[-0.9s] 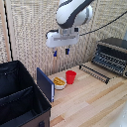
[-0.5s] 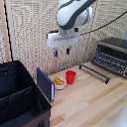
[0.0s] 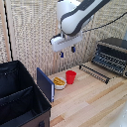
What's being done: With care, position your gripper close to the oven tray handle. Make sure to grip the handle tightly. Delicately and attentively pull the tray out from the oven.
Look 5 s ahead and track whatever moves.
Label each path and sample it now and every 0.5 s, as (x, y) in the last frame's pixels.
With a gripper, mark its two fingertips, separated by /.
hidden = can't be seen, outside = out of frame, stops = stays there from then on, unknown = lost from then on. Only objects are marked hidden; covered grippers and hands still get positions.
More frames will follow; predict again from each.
gripper: (73, 51)/(63, 56) (78, 50)/(69, 56) (83, 48)/(75, 55) (87, 47)/(79, 55) (92, 47)/(85, 55) (98, 49)/(92, 57) (102, 50)/(95, 58) (106, 52)/(99, 60) (111, 55)/(104, 62) (113, 57)/(107, 64) (111, 59)/(108, 62)

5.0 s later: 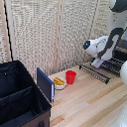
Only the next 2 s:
dark metal oven tray: (120, 58) (120, 58) (116, 59) (111, 61) (111, 61)
gripper: (111, 59)/(108, 62) (111, 59)/(110, 59) (106, 61)/(106, 61) (100, 63)/(100, 64) (99, 60)/(97, 64)

